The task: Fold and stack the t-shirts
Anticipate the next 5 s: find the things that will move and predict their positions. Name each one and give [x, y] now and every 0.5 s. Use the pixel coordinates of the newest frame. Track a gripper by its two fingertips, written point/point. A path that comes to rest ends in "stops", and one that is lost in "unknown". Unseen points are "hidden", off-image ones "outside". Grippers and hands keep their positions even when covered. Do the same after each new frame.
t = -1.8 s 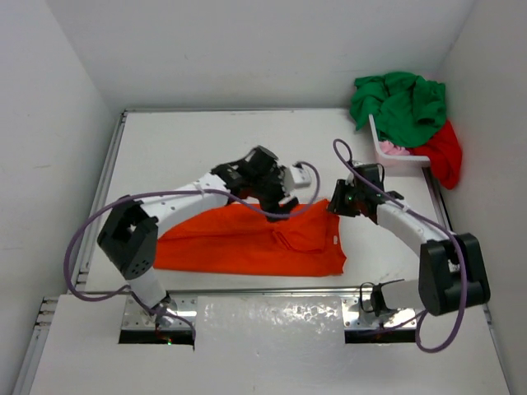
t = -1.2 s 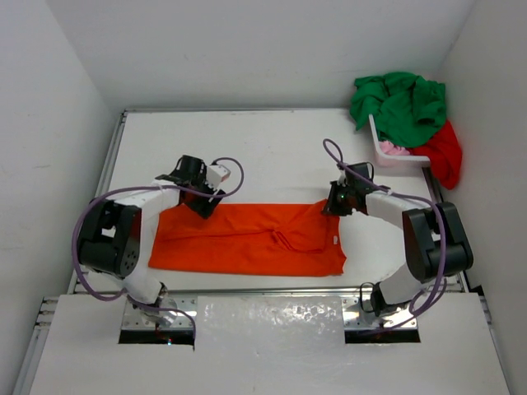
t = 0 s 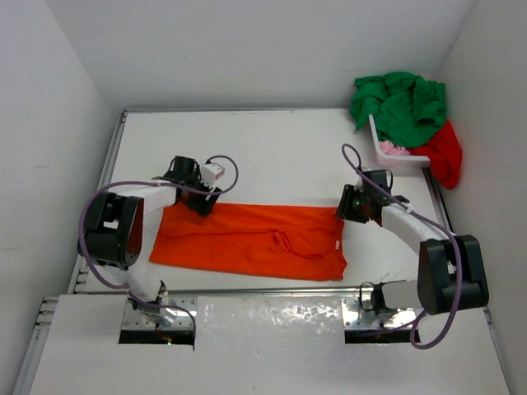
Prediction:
orange t-shirt: [250, 240] [250, 240] [250, 240] [249, 225] [247, 197] [246, 190] [246, 190] [246, 190] [248, 190] [262, 190] [272, 201]
robot's left gripper: [197, 200]/[212, 211] [172, 172]/[190, 182] [152, 195]/[170, 201] [146, 191]/[165, 197] [144, 188]/[163, 193] [151, 196]/[168, 199] [152, 194]/[170, 200] [169, 205]/[186, 213] [169, 202]/[186, 210] [195, 189]/[208, 203] [232, 240]/[221, 259]
robot's right gripper: [335, 215]/[345, 217] [337, 239]/[354, 242] [333, 270]/[344, 273] [334, 243]/[335, 243] [306, 140]/[315, 141] [312, 119]/[328, 125] [269, 223]/[285, 227] [235, 250]/[249, 256] [240, 260]/[240, 260] [287, 257]/[288, 258] [305, 270]/[309, 270]

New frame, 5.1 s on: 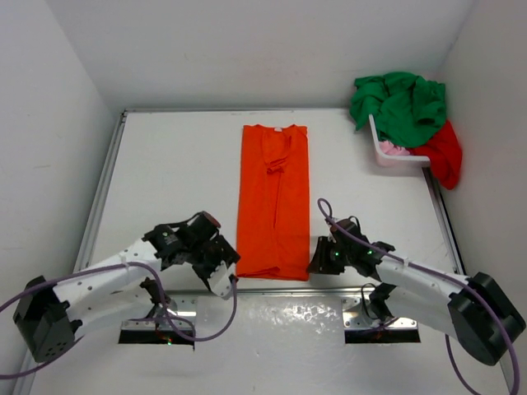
orange t-shirt: [274, 203] [273, 204] [273, 201] [275, 182] [275, 174] [274, 170] stops
robot's left gripper: [234, 254]/[221, 270] [246, 263]/[232, 275] [246, 269]/[244, 270] [260, 230]/[260, 232] [256, 170]/[257, 172] [249, 162]/[250, 164] [245, 157]/[249, 167] [230, 113]/[241, 123] [205, 127]/[217, 134] [205, 131]/[215, 139] [232, 145]/[234, 158]
robot's right gripper: [307, 269]/[313, 270] [302, 267]/[309, 268] [300, 271]/[300, 271] [300, 229]/[301, 229] [307, 179]/[307, 179] [302, 167]/[302, 168] [304, 163]/[308, 165] [309, 152]/[311, 152] [266, 183]/[266, 183] [275, 144]/[276, 144] [305, 123]/[317, 124]

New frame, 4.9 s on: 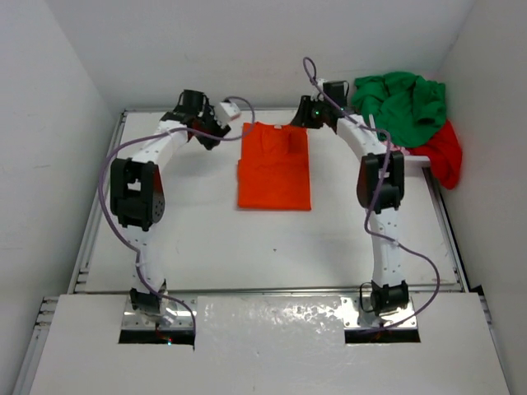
orange t-shirt: [274, 168] [274, 168] [274, 168] [274, 168] [276, 173] [275, 206] [276, 217] [277, 203] [276, 194] stops
robot's left gripper: [215, 134]/[221, 144] [248, 187]/[244, 202] [248, 195]/[244, 211] [249, 201]/[248, 205] [245, 203]/[245, 205] [238, 239]/[238, 241] [238, 228]/[238, 230] [246, 179]/[247, 181] [246, 172]/[247, 173] [230, 144]/[241, 150] [247, 155]/[252, 158]
robot's right gripper: [292, 124]/[300, 124] [315, 201]/[331, 203] [300, 201]/[313, 206] [299, 201]/[308, 205] [302, 212]/[302, 212] [307, 245]/[307, 245] [310, 239]/[310, 239] [312, 190]/[313, 190] [307, 178]/[308, 178] [321, 148]/[326, 151] [299, 168]/[300, 168]

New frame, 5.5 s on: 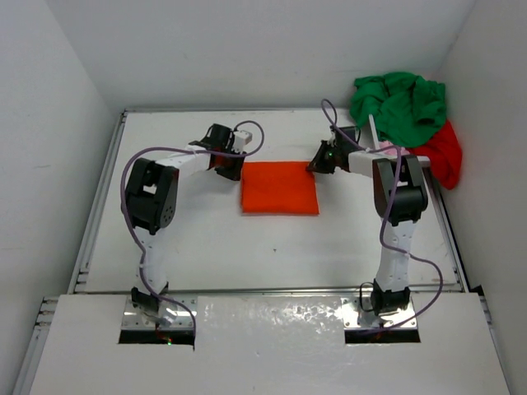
orange t-shirt: [279, 188] [279, 188] [279, 188] [272, 188] [240, 182] [184, 151] [162, 133] [153, 130] stops
robot's left gripper: [237, 177]/[242, 179] [231, 162]/[240, 165] [240, 182]/[254, 186] [245, 192]/[248, 192] [205, 178]/[207, 178] [151, 150]/[153, 150] [135, 132]/[137, 132] [116, 127]/[134, 128] [97, 119]/[117, 116] [95, 117]/[114, 115] [128, 110]/[148, 113]
robot's right gripper: [307, 168]/[308, 168] [310, 164]/[313, 165] [322, 155]/[332, 156] [327, 169]/[337, 170] [330, 169]/[340, 170] [333, 167]/[343, 167] [334, 163]/[345, 163] [333, 156]/[344, 156] [331, 160]/[342, 160] [332, 153]/[343, 153] [398, 106]/[415, 113]

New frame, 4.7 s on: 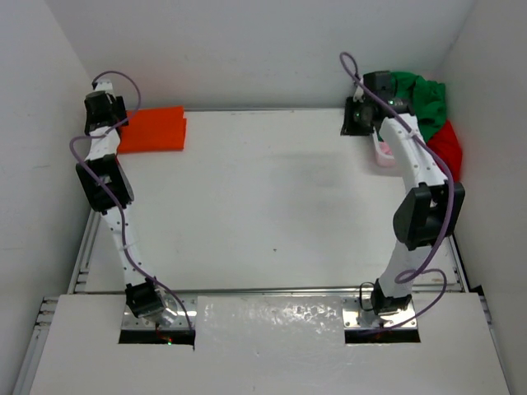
green t-shirt: [400, 107] [400, 107] [399, 107] [399, 108] [405, 100] [392, 105] [249, 198] [257, 204] [257, 204] [256, 204] [255, 198]
robot's left gripper: [101, 119]/[120, 117] [163, 106]/[180, 112] [162, 138]/[180, 143] [160, 137]/[177, 142] [152, 124]/[172, 130] [158, 133]/[178, 139] [104, 132]/[129, 133] [151, 152]/[170, 160] [194, 217]/[205, 230] [202, 242]/[207, 251] [200, 203]/[201, 204]
robot's right gripper: [345, 133]/[351, 134] [407, 114]/[428, 123] [421, 116]/[427, 119] [421, 112]/[422, 112] [436, 49]/[436, 49] outside [260, 106]/[260, 106] [333, 184]/[346, 189] [280, 154]/[291, 150] [250, 185]/[261, 178] [274, 158]/[275, 158]

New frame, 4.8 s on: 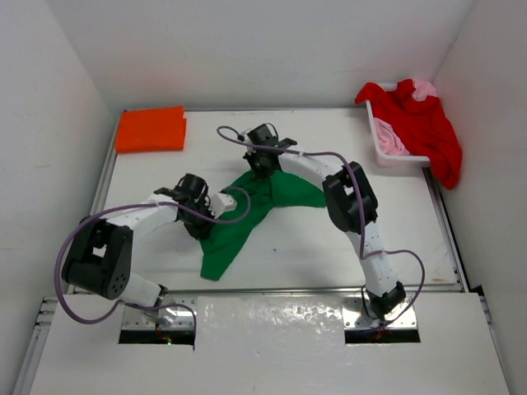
green t-shirt: [255, 204] [254, 189] [252, 183] [250, 193] [254, 198] [258, 198] [259, 198] [313, 129] [322, 123] [293, 191] [294, 207]
robot's left gripper: [206, 236]/[207, 237] [199, 182]/[201, 183] [196, 179]/[197, 180] [191, 219]/[192, 221] [182, 216]/[189, 230] [190, 217]/[197, 231] [198, 227]/[199, 228] [189, 96]/[190, 97] [189, 111]/[191, 113] [186, 107]/[193, 112] [199, 122]/[208, 132]
robot's right gripper: [260, 177]/[260, 176] [316, 125]/[316, 125] [326, 135]/[339, 135] [275, 168]/[292, 167] [292, 175]/[293, 175] [295, 170]/[295, 169] [301, 168]/[301, 168] [338, 43]/[339, 43] [309, 84]/[309, 83] [325, 64]/[326, 64] [296, 128]/[322, 130]

